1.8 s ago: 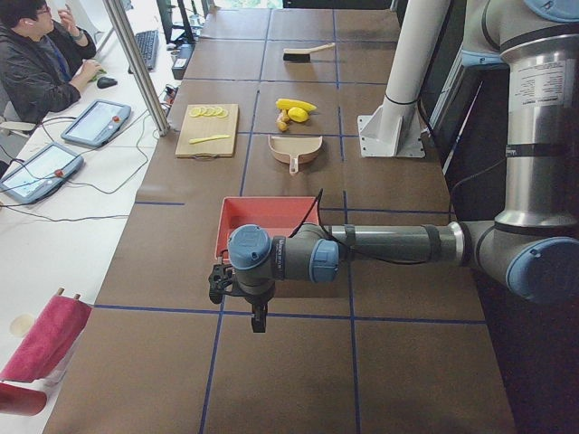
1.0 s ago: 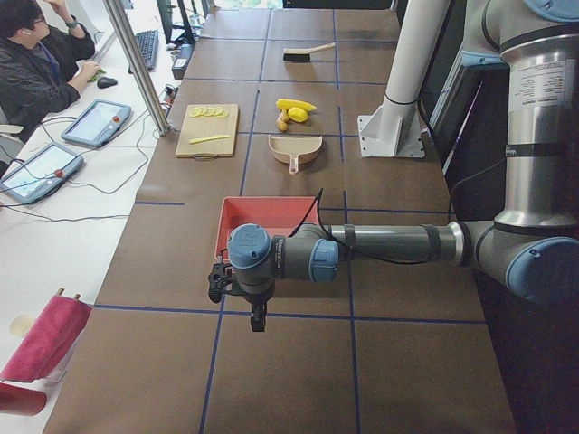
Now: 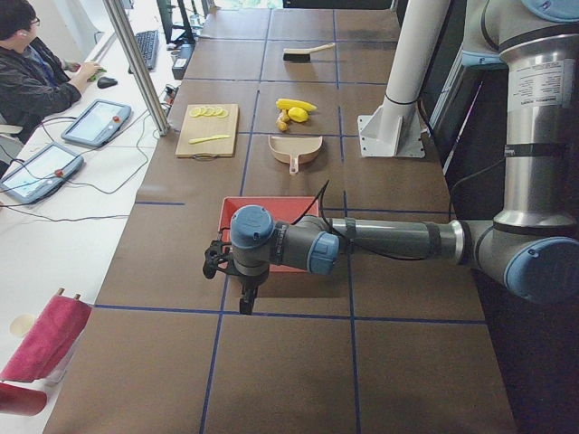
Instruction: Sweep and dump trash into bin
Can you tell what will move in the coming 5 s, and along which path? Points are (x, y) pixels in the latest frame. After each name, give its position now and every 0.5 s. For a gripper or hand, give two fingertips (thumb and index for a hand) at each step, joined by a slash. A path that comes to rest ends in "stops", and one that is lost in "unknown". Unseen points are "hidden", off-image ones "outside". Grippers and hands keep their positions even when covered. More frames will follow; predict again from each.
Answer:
hand on the left: (74, 70)/(81, 66) (73, 70)/(81, 66) (72, 71)/(80, 67) (69, 71)/(77, 69) (55, 59)/(59, 56) (40, 46)/(40, 41) (32, 39)/(29, 32) stops
robot's left gripper: (251, 309)/(257, 277) (242, 276)/(255, 250) (235, 243)/(252, 221) (241, 213)/(260, 193) (247, 184)/(268, 167) (268, 155)/(290, 142) (284, 146)/(306, 138) (285, 149)/(308, 145) (287, 150)/(310, 146) (287, 146)/(310, 142) (287, 145)/(310, 141)
robot's right gripper: (292, 7)/(293, 1) (292, 7)/(293, 1) (292, 8)/(293, 1) (292, 8)/(293, 1) (292, 8)/(293, 1) (289, 7)/(291, 0) (288, 11)/(290, 5) (288, 14)/(289, 9) (294, 19)/(297, 13) (310, 31)/(312, 23) (316, 45)/(318, 36)

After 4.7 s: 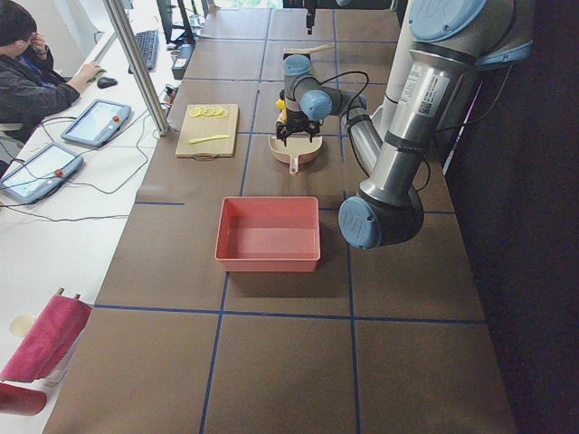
hand brush with black bristles: (303, 53) (303, 53) (303, 53) (303, 53) (303, 50) (302, 48) (298, 49) (294, 50) (290, 51) stops
robot's left gripper: (287, 145)/(310, 141) (287, 145)/(310, 141) (286, 144)/(309, 140) (286, 143)/(309, 140) (286, 143)/(309, 140) (286, 143)/(309, 140) (292, 147)/(315, 144) (289, 151)/(312, 151) (283, 158)/(306, 158) (283, 164)/(306, 164) (285, 166)/(307, 166)
robot's right gripper: (314, 37)/(316, 29) (317, 49)/(319, 40) (322, 55)/(322, 46) (322, 56)/(323, 48) (323, 54)/(323, 51) (322, 51)/(322, 48) (318, 51)/(318, 49) (313, 53)/(313, 50) stops

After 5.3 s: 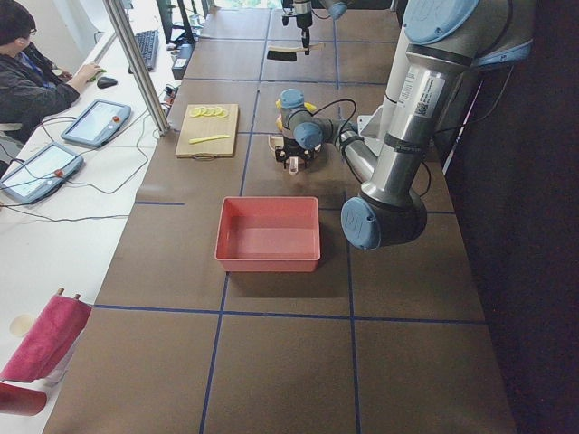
hand brush with black bristles: (289, 52) (290, 53) (291, 55) (294, 61) (297, 68) (302, 75) (306, 81) (304, 88) (304, 89) (303, 95) (302, 103)
hand on the left: (65, 75)/(72, 74) (67, 75)/(74, 74) (68, 73)/(75, 72) (60, 53)/(68, 54) (53, 34)/(61, 36) (51, 31)/(59, 33) (50, 32)/(57, 34) (48, 38)/(52, 34) (48, 39)/(47, 34) stops
robot's left gripper: (286, 167)/(306, 167) (292, 171)/(301, 171) (293, 170)/(300, 170) (290, 169)/(298, 169) (286, 165)/(294, 165) stops
robot's right gripper: (310, 55)/(310, 53) (310, 55)/(310, 53) (311, 56)/(312, 54) (318, 63)/(318, 61) (320, 68)/(320, 66) (322, 76)/(322, 73) (325, 83)/(324, 80) (322, 91)/(321, 88) (323, 92)/(322, 89) (326, 98)/(325, 95) (324, 104)/(323, 101)

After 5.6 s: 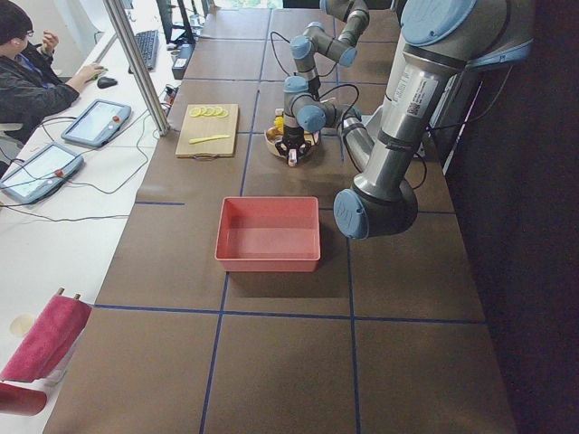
beige dustpan: (291, 146) (291, 146) (291, 146) (291, 146) (291, 145) (291, 144) (292, 144) (295, 143) (297, 140) (298, 135) (300, 133)
hand brush with black bristles: (300, 111) (300, 118) (300, 122) (300, 125) (299, 121) (298, 117) (295, 109) (287, 93) (283, 85) (280, 80) (280, 79)
yellow toy corn cob: (293, 123) (294, 129) (295, 134) (296, 136) hidden hidden hidden hidden hidden (307, 122) (307, 120)
tan toy ginger root: (277, 133) (280, 139) (282, 142) (283, 144) hidden hidden hidden hidden hidden hidden hidden
hand on the left: (44, 37)/(44, 32) (45, 38)/(44, 32) (45, 38)/(45, 33) (45, 38)/(45, 33) (51, 41)/(53, 36) (57, 44)/(60, 39) (64, 45)/(68, 39) (71, 42)/(77, 36) (76, 44)/(82, 38) (81, 47)/(87, 41) (81, 52)/(87, 47)
robot's right gripper: (322, 112)/(321, 109) (323, 118)/(322, 115) (324, 124)/(323, 120) (323, 125)/(323, 121) (322, 123)/(321, 119) (321, 117)/(320, 114) (320, 115)/(319, 111) (313, 97)/(313, 94) (307, 85)/(307, 82) stops

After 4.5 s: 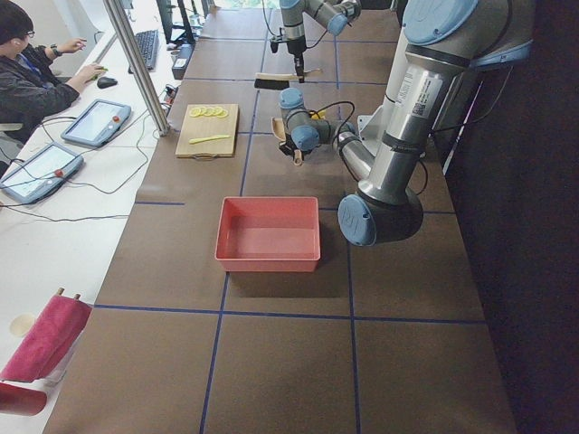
beige dustpan: (298, 136) (300, 133) (302, 131) (303, 130) (301, 133) (298, 140) (293, 151) (288, 163) (282, 192) (275, 221) (264, 236)
hand brush with black bristles: (280, 80) (280, 79) (280, 78) (279, 77) (279, 76) (278, 72) (278, 67) (277, 61) (277, 49) (277, 38) (277, 31)
yellow toy corn cob: (307, 122) (307, 120) (307, 119) (306, 118) (304, 121) (300, 128) (295, 138) (289, 149) (282, 178) (275, 206) (263, 221)
tan toy ginger root: hidden hidden hidden hidden hidden hidden hidden (286, 167) (280, 196) (274, 224) (266, 236)
hand on the left: (81, 47)/(87, 41) (81, 52)/(87, 47) (81, 57)/(87, 52) (75, 59)/(80, 55) (45, 54)/(47, 48) (32, 52)/(32, 44) (32, 52)/(32, 44) (32, 52)/(32, 44) (33, 52)/(33, 45) stops
robot's left gripper: (296, 160)/(304, 159) (291, 155)/(299, 155) (299, 150)/(307, 149) (308, 154)/(316, 153) (306, 157)/(315, 156) (303, 171)/(313, 169) (300, 185)/(311, 184) (297, 201)/(308, 199) (291, 236)/(302, 234) (285, 260)/(297, 258) (272, 279)/(285, 278)
robot's right gripper: (305, 83)/(305, 80) (304, 82)/(304, 79) (304, 81)/(304, 79) (303, 81)/(303, 78) (303, 79)/(303, 76) (303, 78)/(303, 75) (302, 74)/(302, 71) (301, 65)/(301, 62) (300, 52)/(300, 50) (300, 40)/(300, 38) (300, 31)/(300, 29)

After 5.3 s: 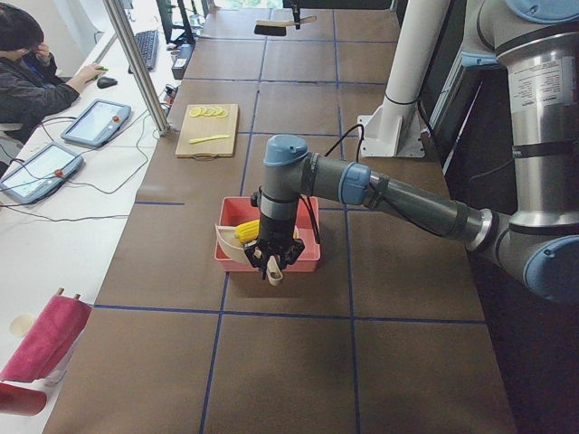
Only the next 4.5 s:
beige dustpan: (257, 246) (253, 244) (254, 244) (257, 243) (260, 240) (259, 235) (258, 230) (262, 218) (270, 201) (279, 183)
hand brush with black bristles: (278, 27) (279, 25) (283, 25) (286, 25) (288, 26) (289, 30) (291, 35) (292, 41) (295, 47) (297, 53)
yellow toy corn cob: (256, 230) (244, 219) (248, 219) (254, 219) stops
yellow lemon-shaped toy: (287, 235) (280, 238) (281, 237) (286, 234) (298, 231) stops
tan toy ginger root: (261, 243) (259, 238) (265, 235) (271, 232) stops
robot's left gripper: (264, 278)/(277, 277) (256, 270)/(268, 270) (256, 267)/(269, 268) (258, 263)/(271, 264) (261, 253)/(274, 256) (260, 245)/(273, 248) (256, 239)/(269, 242) (258, 233)/(271, 236) (275, 216)/(287, 217) (279, 203)/(291, 204)
robot's right gripper: (301, 29)/(301, 26) (302, 27)/(302, 24) (305, 27)/(305, 24) (308, 26)/(308, 24) (309, 26)/(309, 23) (312, 26)/(312, 23) (313, 32)/(313, 29) (312, 47)/(313, 45) (316, 54)/(316, 52) (318, 57)/(318, 54)

